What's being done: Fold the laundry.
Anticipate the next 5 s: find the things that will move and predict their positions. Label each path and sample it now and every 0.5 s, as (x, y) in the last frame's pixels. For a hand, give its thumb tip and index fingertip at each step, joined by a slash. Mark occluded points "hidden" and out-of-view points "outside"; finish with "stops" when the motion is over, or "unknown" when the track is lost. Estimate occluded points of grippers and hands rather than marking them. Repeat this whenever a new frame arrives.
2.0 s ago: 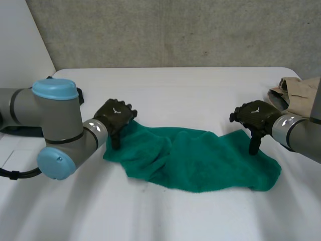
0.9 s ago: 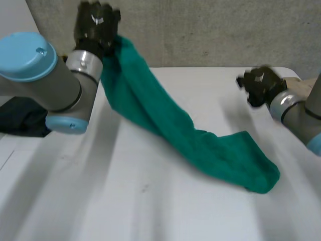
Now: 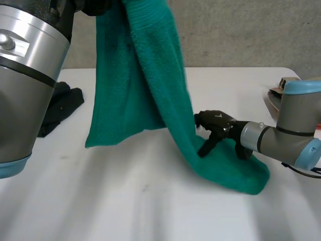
green towel: (161, 95) (150, 63) (169, 112) (181, 133) (180, 133) (181, 134) (181, 134) (178, 128) (178, 135) (178, 84) (174, 78)
left robot hand: (104, 11)/(118, 0) outside (99, 111)/(106, 87) (109, 152)/(119, 127) (122, 144)/(133, 126) (113, 143)/(121, 120) (108, 151)/(117, 128) (82, 142)/(90, 123) (68, 149)/(77, 127) (72, 62)/(78, 42) (87, 83)/(91, 62)
right robot hand: (201, 155)/(195, 123) (252, 18)/(251, 4) (237, 127)/(225, 106) (233, 167)/(220, 148) (232, 170)/(219, 151) (242, 147)/(216, 109) (233, 156)/(206, 132) (264, 144)/(248, 126) (293, 154)/(280, 140) (292, 56)/(284, 41) (267, 78)/(260, 62)

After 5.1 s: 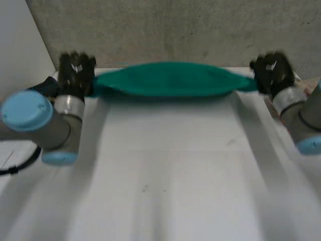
green towel: (173, 80) (177, 162) (179, 152) (181, 142) (181, 140) (181, 140) (181, 139) (204, 144) (211, 147) (183, 147) (181, 149)
left robot hand: (90, 93)/(94, 73) (68, 193)/(83, 170) (82, 162)/(93, 135) (96, 130)/(102, 101) (95, 117)/(100, 84) (93, 116)/(98, 80) (94, 128)/(102, 90) (93, 130)/(101, 88) (89, 130)/(98, 85) (102, 129)/(112, 80) (128, 130)/(138, 85)
right robot hand: (261, 90)/(254, 74) (298, 184)/(281, 165) (285, 166)/(268, 139) (271, 147)/(255, 113) (266, 156)/(251, 119) (264, 165)/(251, 133) (268, 159)/(261, 136) outside outside (170, 146)/(155, 123) (208, 165)/(189, 127)

